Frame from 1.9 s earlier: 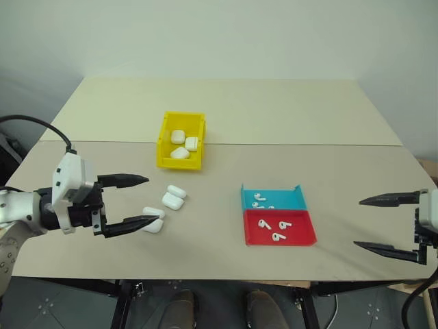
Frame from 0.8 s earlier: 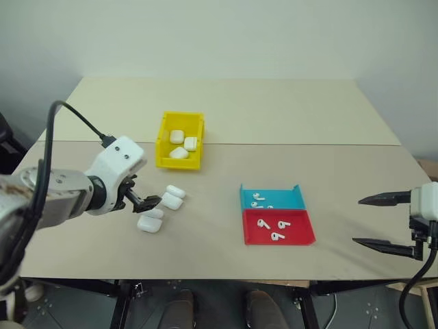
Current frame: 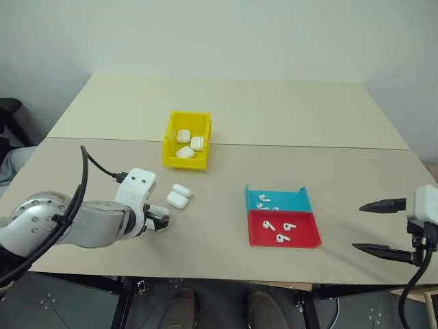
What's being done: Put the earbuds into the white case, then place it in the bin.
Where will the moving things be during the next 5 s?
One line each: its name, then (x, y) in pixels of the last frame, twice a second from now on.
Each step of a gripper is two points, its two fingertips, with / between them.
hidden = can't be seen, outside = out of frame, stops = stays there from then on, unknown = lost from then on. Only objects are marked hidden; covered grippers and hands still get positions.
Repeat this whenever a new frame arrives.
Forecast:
white earbud charging case: (157, 218) (157, 218) (157, 218) (157, 218) (153, 209) (189, 156) (218, 188) (217, 207) (209, 216) (202, 225) (203, 225)
left gripper: (139, 217)/(166, 225) (142, 219)/(168, 225) (144, 220)/(167, 227) (145, 220)/(166, 227) (142, 211)/(162, 218) (180, 154)/(201, 169) (209, 180)/(231, 205) (209, 196)/(229, 224) (202, 204)/(221, 234) (196, 212)/(214, 243) (196, 212)/(214, 242)
right gripper: (359, 209)/(352, 245) (361, 212)/(354, 248) (361, 214)/(353, 249) (362, 214)/(353, 248) (363, 213)/(353, 247) (351, 186)/(342, 223) (320, 197)/(325, 236) (303, 208)/(310, 241) (290, 217)/(294, 240) (276, 225)/(279, 240) (276, 229)/(278, 240)

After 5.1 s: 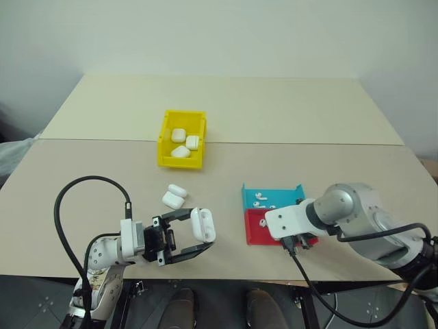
white earbud charging case: (203, 225) (203, 224) (203, 223) (227, 187) (238, 173) (240, 174) (242, 175) (230, 180) (218, 185) (197, 221) (201, 223)
white earbud: hidden hidden hidden (301, 144) (295, 132) (271, 142) (251, 151) (236, 164) (222, 178) (199, 212) (203, 214)
left gripper: (196, 212)/(214, 242) (197, 211)/(215, 241) (197, 210)/(214, 239) (220, 175)/(240, 210) (231, 163)/(253, 199) (233, 164)/(256, 201) (235, 165)/(258, 202) (223, 170)/(244, 204) (211, 175)/(229, 206) (192, 208)/(204, 239) (196, 210)/(209, 239)
right gripper: (276, 230)/(277, 240) (275, 233)/(276, 240) (275, 233)/(276, 240) (295, 154)/(292, 166) (291, 124)/(287, 141) (267, 133)/(264, 151) (246, 141)/(245, 160) (257, 143)/(257, 166) (268, 145)/(268, 172) (268, 173)/(270, 190) (264, 182)/(266, 197)

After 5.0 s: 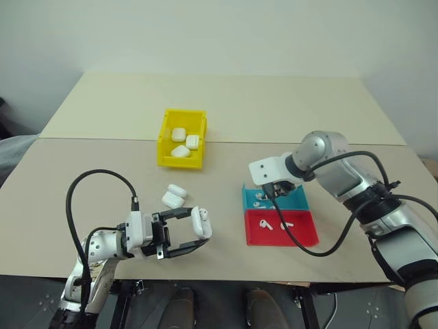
white earbud: (260, 197) (260, 197) hidden hidden hidden (268, 193) (269, 193) (266, 192) (263, 191) stops
right gripper: (264, 182)/(266, 197) (260, 188)/(262, 199) (259, 192)/(261, 200) (259, 193)/(261, 199) (259, 193)/(261, 199) (265, 186)/(273, 194) (261, 193)/(276, 197) (260, 193)/(274, 196) (257, 193)/(271, 196) (255, 193)/(267, 196) (254, 191)/(267, 194)

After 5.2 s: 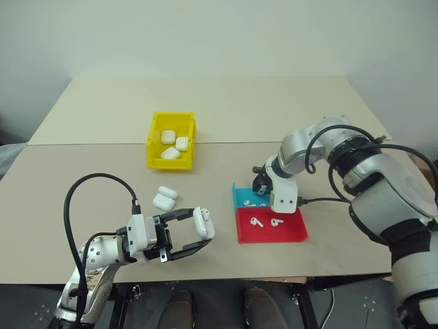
white earbud charging case: (203, 223) (204, 223) (204, 224) (204, 224) (204, 224) (204, 224) (204, 224) (205, 223) (209, 208) (237, 181) (245, 171)
white earbud: (205, 215) (205, 215) (206, 215) (206, 215) (206, 215) (206, 215) (206, 216) (207, 214) (210, 199) (239, 171) (247, 161)
white earbud: (261, 191) (261, 191) (261, 191) (260, 191) (259, 191) (259, 191) hidden hidden (266, 169) (303, 125) (288, 137)
left gripper: (198, 212)/(211, 239) (198, 212)/(212, 239) (198, 212)/(212, 240) (198, 212)/(212, 240) (198, 212)/(212, 240) (198, 212)/(212, 240) (199, 212)/(212, 240) (200, 211)/(213, 238) (203, 197)/(218, 223) (229, 171)/(249, 201) (237, 161)/(259, 192)
right gripper: (254, 191)/(267, 193) (253, 190)/(266, 193) (253, 190)/(266, 193) (253, 190)/(264, 193) (253, 190)/(263, 193) (253, 190)/(263, 193) (254, 190)/(262, 193) (255, 187)/(262, 191) (264, 166)/(268, 173) (308, 117)/(302, 129) (293, 128)/(286, 141)

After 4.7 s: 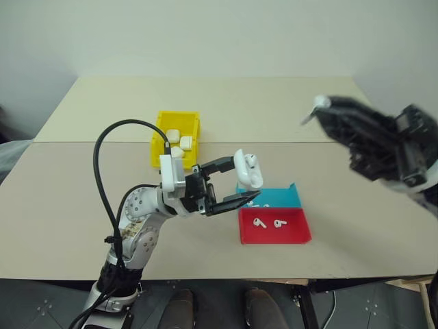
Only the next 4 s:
white earbud charging case: (248, 170) (243, 171) (242, 172) (240, 175) (241, 164) (242, 150) (243, 136) (195, 122) (180, 134)
white earbud: (318, 107) (269, 157) (252, 173) (248, 179) hidden hidden hidden hidden hidden
left gripper: (240, 160)/(261, 192) (236, 162)/(257, 192) (234, 163)/(257, 192) (233, 166)/(254, 195) (233, 155)/(253, 182) (234, 141)/(253, 165) (234, 127)/(253, 149) (184, 115)/(208, 118) (166, 125)/(196, 121)
right gripper: (326, 97)/(315, 111) (271, 148)/(266, 161) (253, 165)/(249, 177) (260, 170)/(257, 185) (263, 157)/(261, 169) (264, 140)/(262, 147) (264, 123)/(264, 125) (284, 147)/(284, 149) (289, 164)/(289, 166)

